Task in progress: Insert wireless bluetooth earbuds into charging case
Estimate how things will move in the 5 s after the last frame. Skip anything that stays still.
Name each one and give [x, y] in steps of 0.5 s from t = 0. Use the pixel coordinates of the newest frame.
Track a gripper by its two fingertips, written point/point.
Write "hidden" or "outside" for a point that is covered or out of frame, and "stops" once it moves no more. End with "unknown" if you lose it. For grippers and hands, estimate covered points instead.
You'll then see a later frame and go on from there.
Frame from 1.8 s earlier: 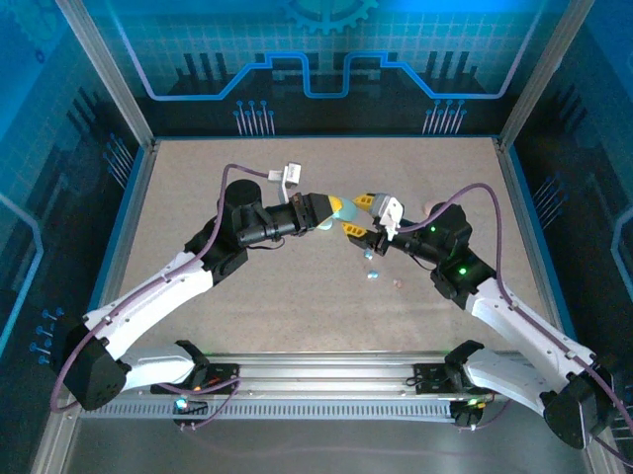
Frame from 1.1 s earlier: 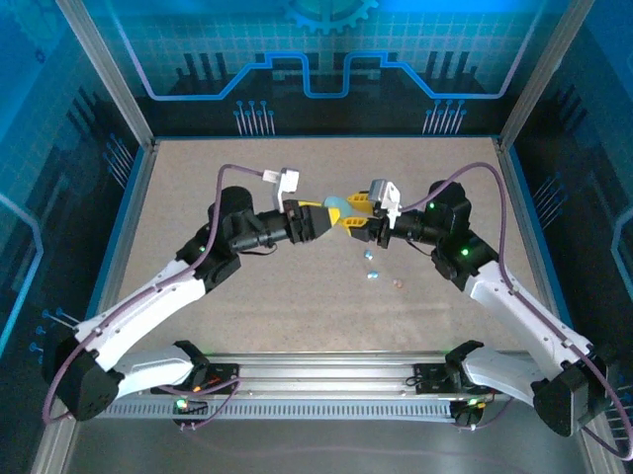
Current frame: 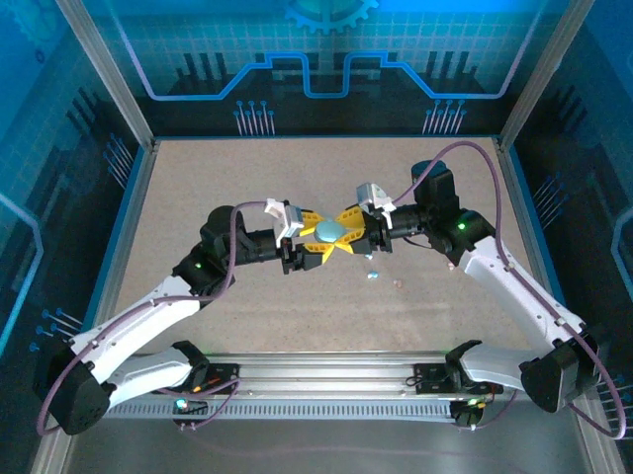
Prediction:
blue charging case: [330, 232] [330, 231] [330, 231] [330, 232] [330, 233] [331, 233] [332, 232] [332, 231] [331, 230] [324, 228] [314, 225]
robot's left gripper: [327, 221]/[334, 242] [328, 222]/[334, 243] [329, 224]/[334, 242] [330, 226]/[334, 241] [329, 226]/[333, 240] [331, 232]/[334, 245] [331, 228]/[335, 244] [333, 227]/[338, 246] [333, 229]/[338, 243] [324, 231]/[330, 243] [314, 225]/[321, 236]
robot's right gripper: [338, 238]/[337, 226] [338, 236]/[337, 224] [338, 237]/[337, 225] [338, 239]/[338, 226] [338, 235]/[338, 215] [338, 225]/[340, 210] [336, 219]/[336, 215] [336, 219]/[337, 215] [335, 220]/[337, 212] [367, 192]/[381, 181] [380, 243]/[392, 247]

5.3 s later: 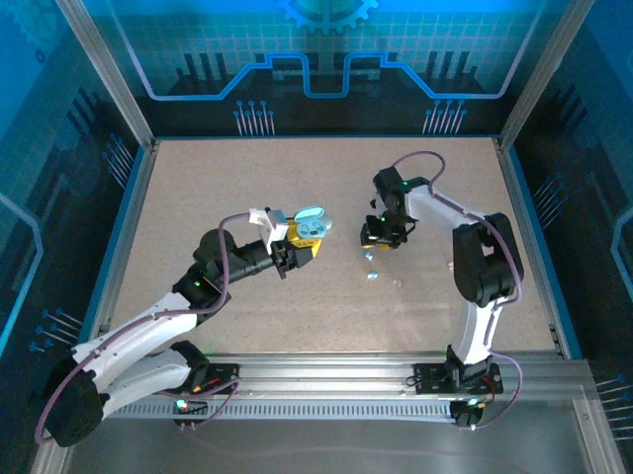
blue earbud: [368, 255] [369, 255] [368, 255] [368, 254] [363, 248] [344, 223] [339, 220] [332, 219] [322, 221] [320, 222] [318, 224]
robot's left gripper: [312, 223]/[319, 235] [312, 223]/[319, 235] [313, 224]/[320, 235] [313, 224]/[320, 235] [312, 224]/[319, 235] [300, 217]/[309, 227] [303, 218]/[312, 228] [308, 218]/[316, 229] stops
robot's right gripper: [368, 245]/[380, 247] [366, 247]/[376, 248] [366, 251]/[374, 252] [367, 252]/[373, 252] [358, 246]/[363, 247] [340, 216]/[343, 218] [337, 212]/[339, 215] [330, 211]/[331, 213] [322, 212]/[324, 213] [318, 216]/[321, 217] [315, 216]/[320, 217]

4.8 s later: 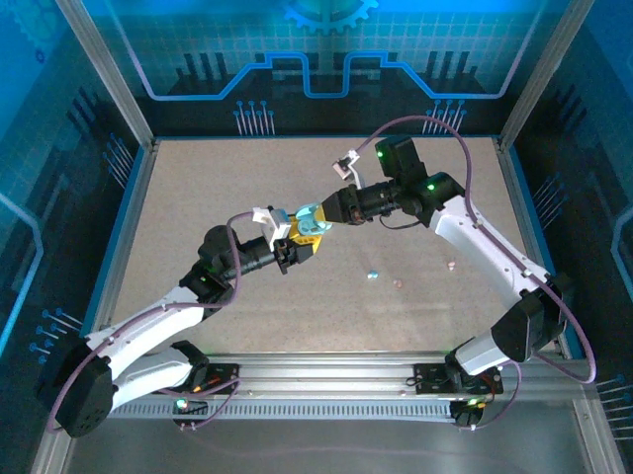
robot's right gripper: [317, 216]/[320, 217] [315, 217]/[321, 218] [337, 208]/[347, 208] [380, 248]/[391, 254] [365, 272]/[381, 280] [366, 275]/[378, 282] [368, 267]/[379, 271] [362, 264]/[373, 267] [365, 268]/[377, 271] [357, 266]/[369, 269] [356, 266]/[368, 267]

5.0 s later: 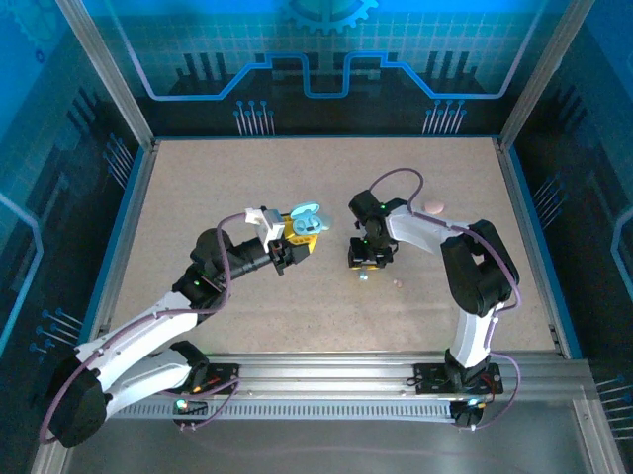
blue charging case: [307, 220] [307, 220] [307, 220] [307, 220] [305, 217] [313, 215] [319, 214] stops
blue earbud: [314, 224] [314, 224] [314, 224] [314, 224] [312, 221] [320, 219] [325, 217] [326, 216] [326, 215] hidden hidden
blue earbud: [363, 276] [363, 276] [363, 276] [364, 276] [358, 258] [340, 236] [326, 221] [321, 218] [320, 218] hidden hidden
robot's left gripper: [307, 219]/[315, 231] [307, 219]/[315, 230] [307, 218]/[315, 230] [307, 218]/[314, 230] [305, 217]/[314, 228] [310, 212]/[319, 221] [324, 213]/[332, 224] stops
robot's right gripper: [356, 266]/[368, 267] [356, 271]/[366, 271] [359, 272]/[367, 272] [360, 272]/[366, 271] [354, 254]/[360, 254] [342, 216]/[346, 218] [322, 213]/[325, 215] [321, 208]/[324, 211] [319, 210]/[323, 212] [316, 207]/[320, 209] [317, 205]/[322, 206]

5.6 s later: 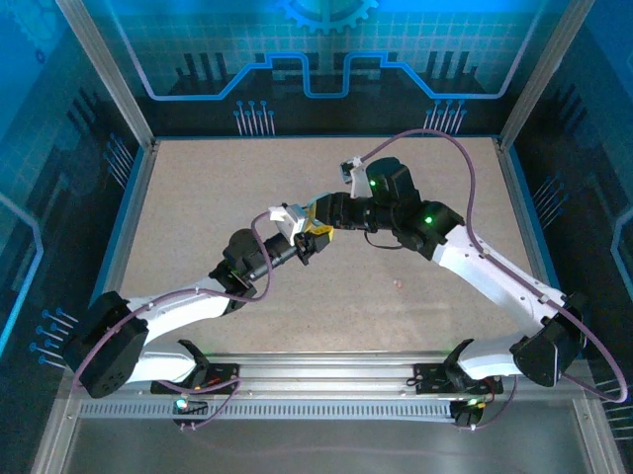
blue charging case: [320, 210] [320, 210] [324, 212] [326, 220] [328, 224] [330, 223] [329, 223] [335, 218] [338, 221] [340, 226] [343, 230]
robot's left gripper: [323, 209]/[332, 219] [323, 209]/[332, 219] [325, 211]/[334, 222] [327, 216]/[335, 228] [327, 216]/[335, 228] [331, 216]/[338, 229] [331, 214]/[339, 229] [325, 214]/[339, 235] [287, 213]/[313, 233] [265, 212]/[299, 224] [267, 215]/[300, 226]
robot's right gripper: [315, 208]/[320, 209] [316, 208]/[325, 210] [335, 192]/[349, 194] [327, 193]/[344, 195] [336, 211]/[350, 216] [331, 216]/[337, 224] [332, 217]/[334, 221] [335, 215]/[338, 219] [358, 213]/[362, 218] [347, 228]/[352, 233] [345, 224]/[356, 233]

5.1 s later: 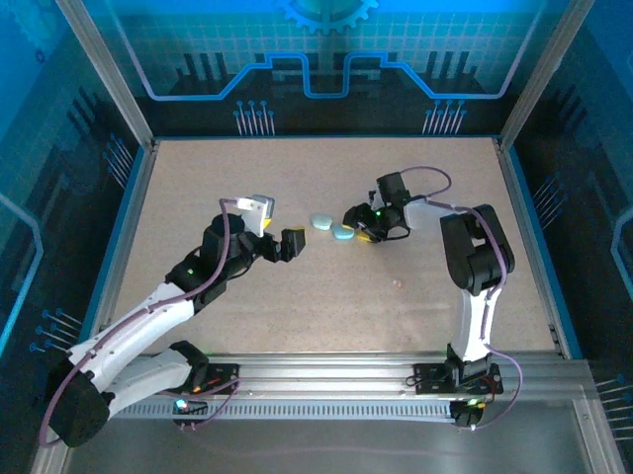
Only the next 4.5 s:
pink charging case: hidden [434, 207] [434, 207] [434, 207] [427, 210] [421, 213] [415, 215] [415, 215] [414, 214] [409, 209]
robot's left gripper: [268, 216]/[301, 227] [271, 216]/[303, 227] [285, 217]/[315, 228] [294, 221]/[322, 230] [294, 221]/[322, 229] [295, 221]/[322, 230] [295, 221]/[322, 230] [295, 221]/[322, 230] [295, 221]/[323, 229] [293, 217]/[319, 222]
robot's right gripper: [346, 224]/[359, 234] [403, 186]/[418, 195] [429, 186]/[445, 194] [428, 194]/[442, 202] [419, 205]/[433, 213] [411, 213]/[429, 219] [406, 215]/[426, 215] [408, 219]/[425, 218] [409, 216]/[422, 216] [392, 196]/[404, 195]

